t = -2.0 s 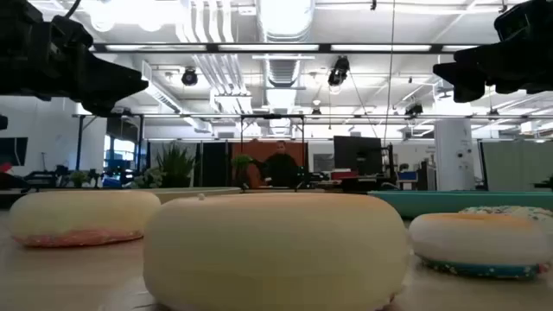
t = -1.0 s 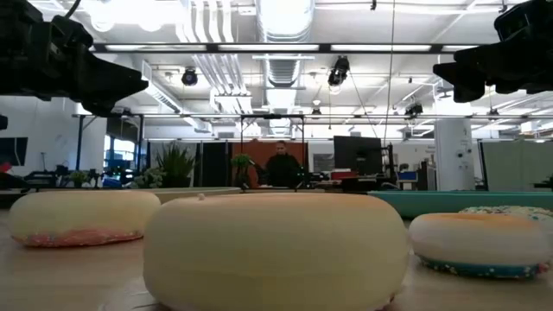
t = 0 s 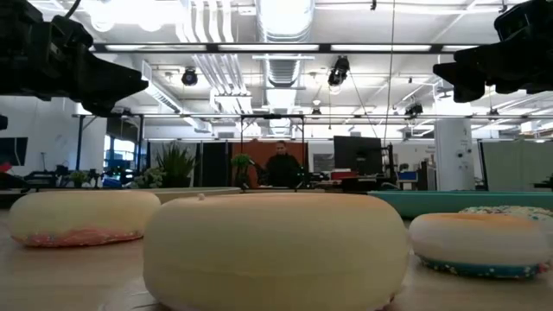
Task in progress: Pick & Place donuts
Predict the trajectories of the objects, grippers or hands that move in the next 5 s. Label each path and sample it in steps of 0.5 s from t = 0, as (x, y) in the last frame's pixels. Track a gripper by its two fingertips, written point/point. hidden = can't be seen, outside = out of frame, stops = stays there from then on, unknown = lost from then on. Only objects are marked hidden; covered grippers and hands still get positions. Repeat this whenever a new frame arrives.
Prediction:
robot's right gripper: (452, 60)/(433, 71) (452, 60)/(433, 71) (440, 53)/(429, 78) (430, 35)/(423, 62) (441, 57)/(452, 86) outside outside outside outside outside outside

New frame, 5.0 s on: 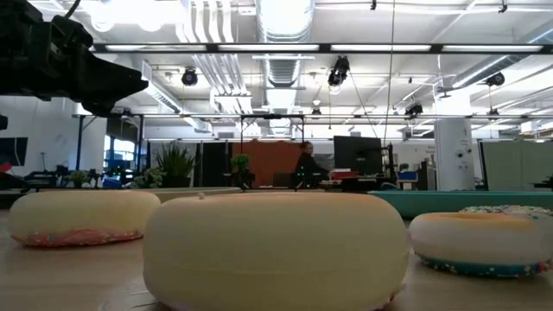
pale yellow donut: hidden hidden (448, 106) (447, 107) (446, 107) (435, 100) (414, 94) (400, 83) (399, 57) (404, 35) (409, 13)
robot's left gripper: (145, 96)/(140, 91) (145, 96)/(140, 91) (145, 96)/(140, 91) (145, 97)/(140, 91) (141, 33)/(135, 16) (148, 48)/(144, 33) (223, 71)/(226, 54) (301, 59)/(307, 40) (340, 24)/(337, 3) (376, 19)/outside outside
robot's right gripper: outside outside (473, 40)/(474, 41) (439, 105)/(440, 105) (440, 94)/(441, 94) (431, 85)/(431, 86) (410, 86)/(410, 86) (398, 76)/(399, 76) (396, 36)/(396, 37) (400, 18)/(400, 18) outside

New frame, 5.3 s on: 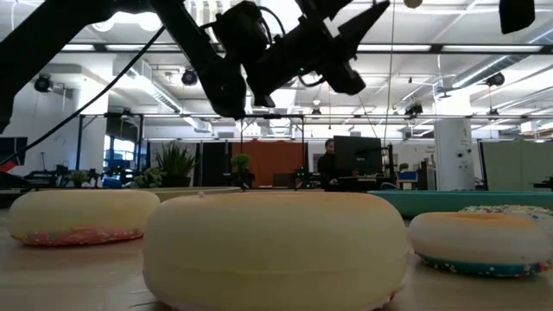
pale yellow donut: (412, 0) hidden hidden hidden hidden (409, 0) (411, 83) (403, 163) (395, 186) (391, 195) (391, 195)
robot's left gripper: outside (401, 7)/outside outside outside outside outside (419, 114)/(419, 114) (391, 164)/(393, 162) (384, 188)/(394, 179) (358, 114)/(366, 104) (253, 17)/outside
robot's right gripper: outside outside outside outside outside outside outside outside outside outside (352, 19)/(358, 49)

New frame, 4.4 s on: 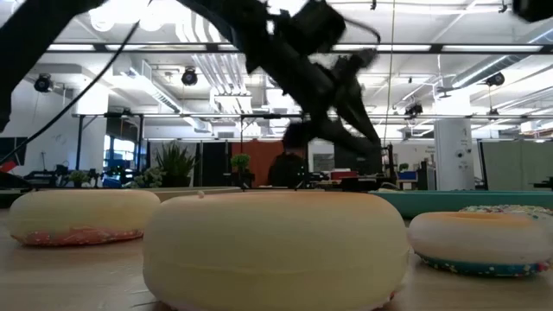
white donut with sprinkles: (508, 225) (508, 225) (508, 225) (508, 225) (508, 225) (510, 225) (509, 224) (507, 222) (501, 190) (480, 140) (433, 184)
robot's left gripper: (364, 145)/(373, 136) (276, 28)/(277, 12) (200, 51)/(201, 35) (195, 63)/(196, 48) stops
robot's right gripper: outside outside/(359, 20) (443, 65)/(435, 93) outside/(512, 134) outside/(523, 190) (517, 230)/(488, 219) (547, 207)/(505, 199) (551, 236)/(511, 221) (544, 211)/(542, 211) (464, 154)/(464, 154) (423, 187)/(427, 187)

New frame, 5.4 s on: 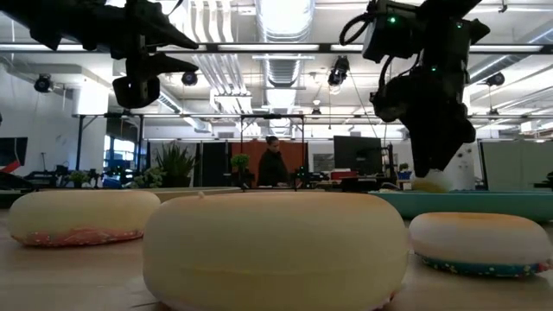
white donut with sprinkles: (430, 181) (416, 158) (415, 157) (419, 159) (428, 185) hidden hidden hidden hidden hidden hidden
blue frosted donut: (480, 244) (480, 244) (480, 244) (480, 244) (480, 244) (480, 244) (480, 244) (480, 244) (484, 244) (478, 211) (398, 75)
robot's left gripper: (196, 64)/(197, 49) (263, 90)/(265, 76) (343, 122)/(346, 111) (397, 152)/(400, 141) (401, 177)/(406, 168) (372, 136)/(375, 127) (257, 89)/(259, 79) (215, 97)/(216, 86) (214, 95)/(215, 83) (214, 94)/(215, 83) (242, 69)/(242, 57)
robot's right gripper: (422, 178)/(430, 182) (421, 158)/(417, 160) (419, 156)/(416, 159) (424, 159)/(420, 161) (419, 160)/(417, 161) (460, 123)/(457, 129) outside/(497, 134) outside/(476, 168) outside/(481, 228) (486, 199)/(485, 199) (372, 49)/(372, 49)

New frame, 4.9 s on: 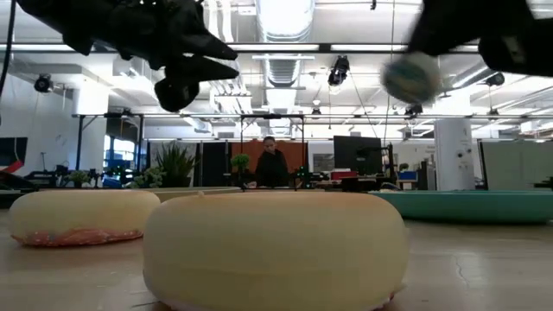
blue frosted donut: (411, 78) (344, 66) (342, 63) (341, 63) (343, 66) (339, 89) (369, 130) (409, 175) hidden hidden hidden
robot's left gripper: (236, 71)/(237, 59) (279, 63)/(282, 53) (308, 66)/(320, 50) (330, 63)/(343, 45) (340, 71)/(348, 63) (334, 99)/(334, 99) (380, 145)/(381, 145) (399, 183)/(399, 183) (400, 190)/(401, 198) (377, 155)/(379, 162) (276, 138)/(275, 137)
robot's right gripper: (396, 66)/(396, 66) (341, 57)/(342, 57) (339, 53)/(339, 53) (339, 54)/(340, 54) (339, 53)/(339, 53) (396, 57)/(410, 73) (415, 34)/(430, 53) (414, 22)/(427, 42) (415, 13)/(427, 33) (415, 14)/(427, 34) (438, 32)/(450, 54)

